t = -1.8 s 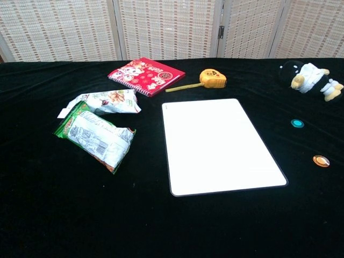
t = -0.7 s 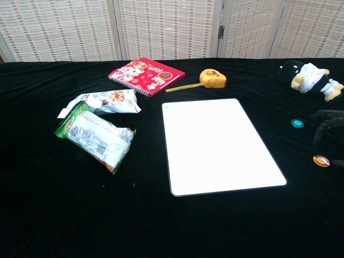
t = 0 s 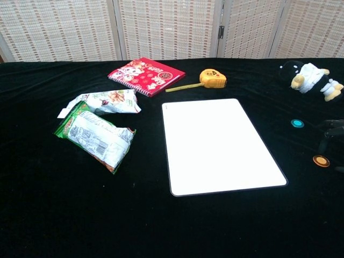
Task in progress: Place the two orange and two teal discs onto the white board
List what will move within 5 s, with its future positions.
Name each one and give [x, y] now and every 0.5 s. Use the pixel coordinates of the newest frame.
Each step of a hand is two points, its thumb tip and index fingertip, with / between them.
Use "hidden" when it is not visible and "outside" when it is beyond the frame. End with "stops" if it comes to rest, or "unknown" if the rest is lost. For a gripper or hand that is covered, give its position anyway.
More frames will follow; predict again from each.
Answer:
orange disc: [321, 161] [321, 161] [319, 162] [289, 151] [220, 142] [214, 162] stops
right robot hand: [336, 169]/[321, 152] [329, 167]/[318, 154] [326, 168]/[314, 155] [296, 156]/[285, 144] [227, 147]/[216, 135] [225, 160]/[203, 138] [254, 144]/[232, 103] outside outside outside outside

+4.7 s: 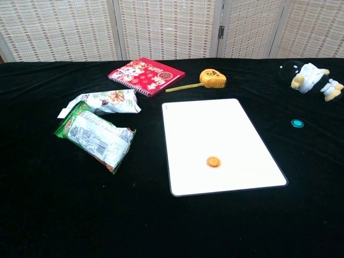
orange disc: hidden hidden [296, 141] [248, 152] [235, 154] [232, 160] stops
right robot hand: outside outside [302, 148]/[290, 135] [254, 159]/[242, 147] [241, 161]/[230, 149] [240, 163]/[225, 149] [277, 138]/[261, 121] [297, 129]/[284, 112] [301, 128]/[290, 115] [301, 128]/[293, 117] [302, 127]/[293, 119]

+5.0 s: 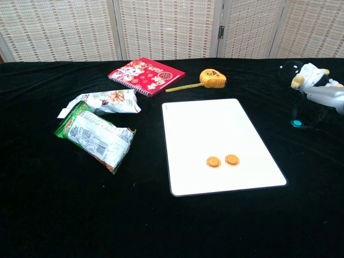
teal disc: [297, 124] [295, 124] [253, 110] [223, 118] [204, 125] [203, 129] stops
right robot hand: [302, 127]/[293, 119] [298, 128]/[291, 119] [255, 115]/[248, 105] [226, 123]/[219, 113] [222, 122]/[212, 107] [276, 120]/[263, 99] [328, 131]/[314, 113] outside outside outside outside

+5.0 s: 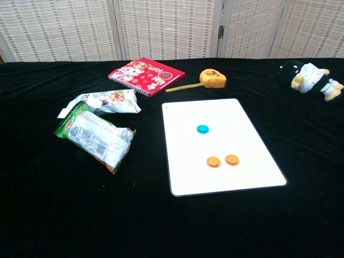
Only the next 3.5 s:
teal disc: hidden [292, 113] [233, 118] [221, 123] [218, 128] stops
right robot hand: outside [294, 119]/[286, 110] [235, 124]/[228, 114] [224, 129]/[217, 120] [223, 130]/[209, 111] [263, 98]/[252, 73] outside outside

